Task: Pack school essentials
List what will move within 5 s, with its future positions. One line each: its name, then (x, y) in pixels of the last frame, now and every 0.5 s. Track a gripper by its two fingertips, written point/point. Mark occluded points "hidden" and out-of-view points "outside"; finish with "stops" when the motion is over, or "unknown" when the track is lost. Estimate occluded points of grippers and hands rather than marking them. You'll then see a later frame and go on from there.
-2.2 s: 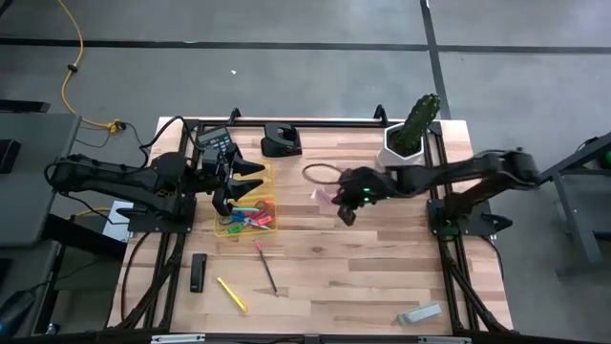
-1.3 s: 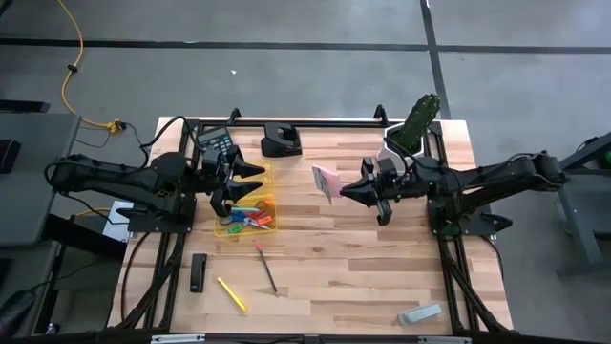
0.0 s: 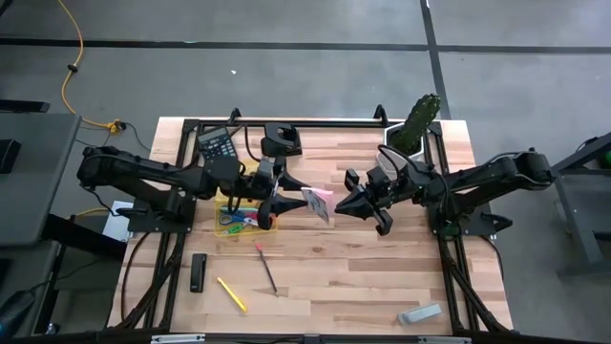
pink sticky note pad: (319, 203) (319, 203) (309, 198) (283, 186) (261, 177) (262, 175) (261, 176) (261, 191) (260, 206) stops
robot's left gripper: (311, 190)/(308, 203) (310, 192)/(308, 199) (307, 194)/(307, 194) (265, 177)/(265, 177) (250, 173)/(250, 173) (251, 172)/(251, 172) (248, 173)/(248, 173) (246, 184)/(246, 184) (254, 204)/(254, 204) stops
robot's right gripper: (334, 210)/(334, 210) (334, 210)/(334, 210) (333, 207)/(332, 207) (345, 186)/(341, 176) (348, 180)/(347, 166) (344, 186)/(344, 173) stops

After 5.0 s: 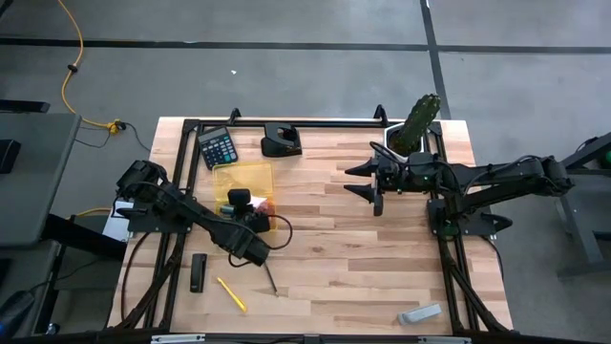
robot's left gripper: (251, 205)/(251, 207) (249, 206)/(250, 211) (246, 207)/(248, 216) (258, 204)/(259, 214) (258, 210)/(258, 215) (251, 235)/(251, 235) (254, 234)/(254, 234) (254, 228)/(254, 228) (269, 218)/(269, 218) (258, 182)/(258, 182) (260, 183)/(260, 183)

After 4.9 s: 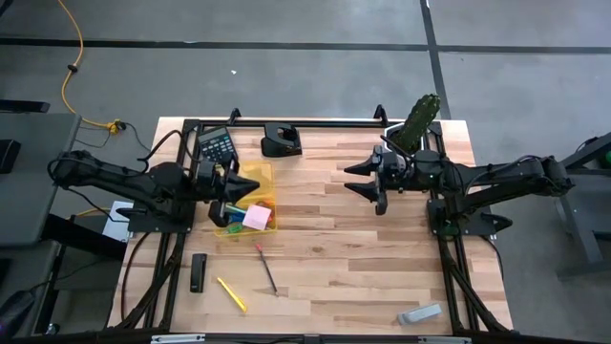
black pencil with red eraser: (267, 269) (267, 269) (267, 269) (267, 269) (268, 266) (268, 261) (286, 212) (270, 187) (271, 192) (253, 201) (247, 204)
robot's left gripper: (260, 185)/(260, 185) (266, 187)/(266, 192) (271, 252)/(262, 263) (270, 268)/(261, 275) (267, 267)/(265, 269) (268, 262)/(268, 262) (288, 216)/(288, 216) (271, 190)/(271, 190) (272, 192)/(272, 192) (244, 206)/(244, 206) (245, 207)/(245, 207)

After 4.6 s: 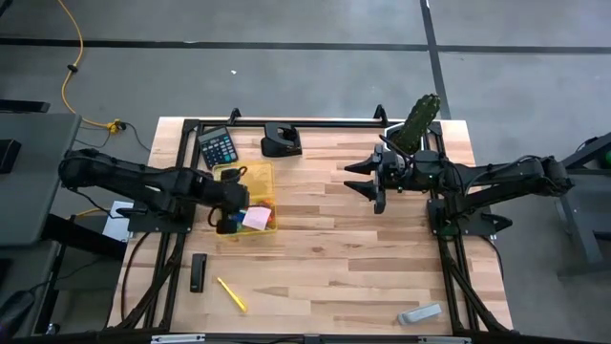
robot's left gripper: (246, 207)/(246, 207) (245, 206)/(245, 206) (246, 204)/(246, 204) (246, 201)/(246, 206) (273, 177)/(274, 186) (269, 165)/(269, 175) (270, 168)/(269, 177) (275, 210)/(273, 220) (237, 290)/(230, 298) (236, 290)/(229, 298) (233, 293)/(232, 294)

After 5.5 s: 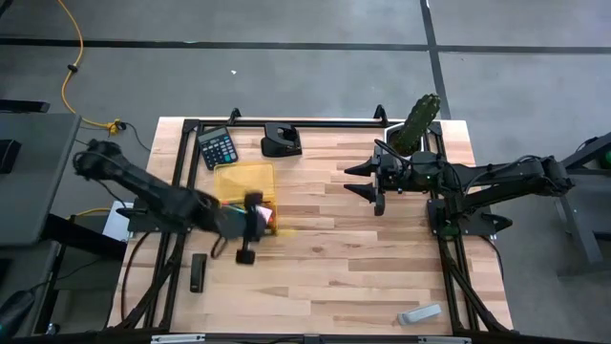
yellow pen: (271, 231) (285, 204) (299, 176) (296, 188) (252, 208) (248, 206) stops
robot's left gripper: (275, 236)/(275, 236) (300, 175)/(300, 175) (300, 177)/(300, 177) (299, 187)/(299, 187) (257, 211)/(257, 211) (247, 205)/(247, 206) (248, 200)/(248, 205) (263, 189)/(264, 198) (249, 151)/(251, 162) (247, 157)/(247, 166) (233, 156)/(234, 166)

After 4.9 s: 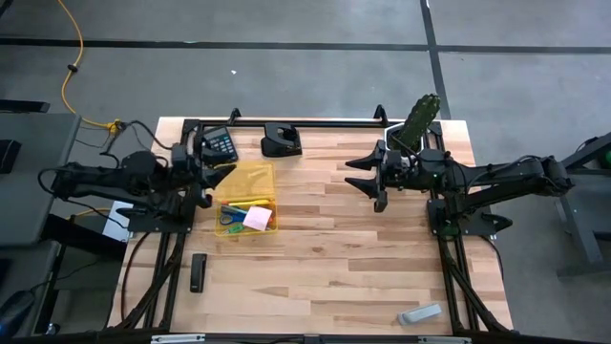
robot's left gripper: (237, 155)/(237, 165) (221, 171)/(221, 171) (239, 187)/(239, 187) stops
robot's right gripper: (344, 178)/(345, 165) (344, 179)/(345, 165) (344, 179)/(345, 166) (344, 180)/(344, 167) (374, 187)/(374, 186) (384, 190)/(384, 190) stops

